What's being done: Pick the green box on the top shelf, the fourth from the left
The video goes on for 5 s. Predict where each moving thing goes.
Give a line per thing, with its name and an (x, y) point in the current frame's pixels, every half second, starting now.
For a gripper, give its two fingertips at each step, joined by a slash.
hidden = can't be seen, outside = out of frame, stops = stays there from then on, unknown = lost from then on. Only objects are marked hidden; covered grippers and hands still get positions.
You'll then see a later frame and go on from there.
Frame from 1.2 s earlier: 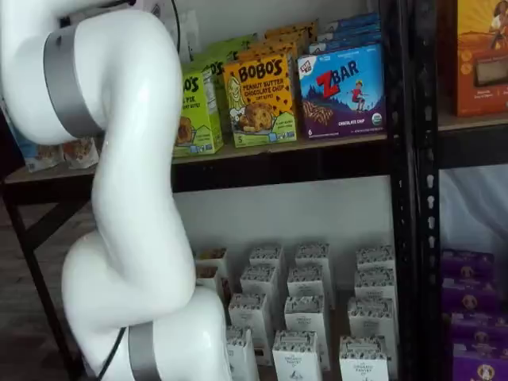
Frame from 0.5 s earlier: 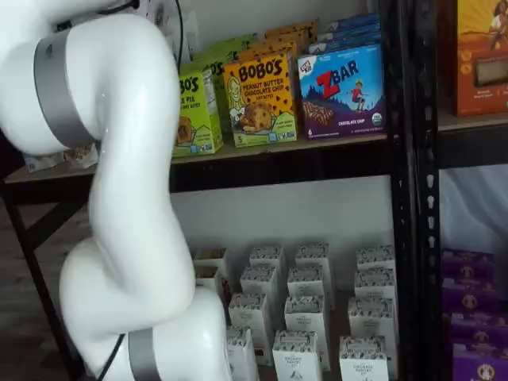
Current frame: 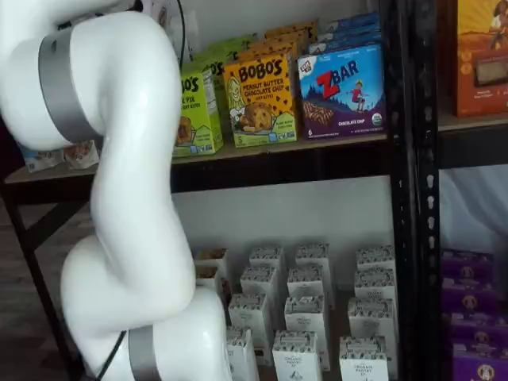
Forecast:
robot gripper: (152, 86)/(157, 78) (158, 80)/(163, 72) (166, 78)/(172, 70) (173, 78)/(179, 70) (176, 80)/(182, 73) (178, 86)/(184, 79) (179, 91)/(185, 83) (180, 94)/(185, 87) (180, 95)/(186, 89) stops

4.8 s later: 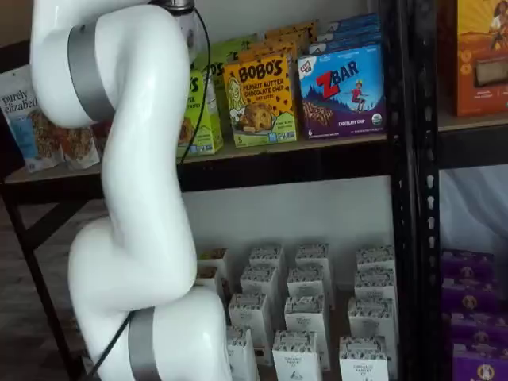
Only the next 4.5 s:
robot gripper: (181, 96)/(185, 91) (180, 94)/(184, 90) (180, 94)/(184, 90) (180, 92)/(184, 88) (179, 91)/(183, 87) (177, 90)/(181, 86) (176, 88)/(180, 84) (174, 90)/(178, 86) (172, 91)/(176, 87) (170, 93)/(174, 89)

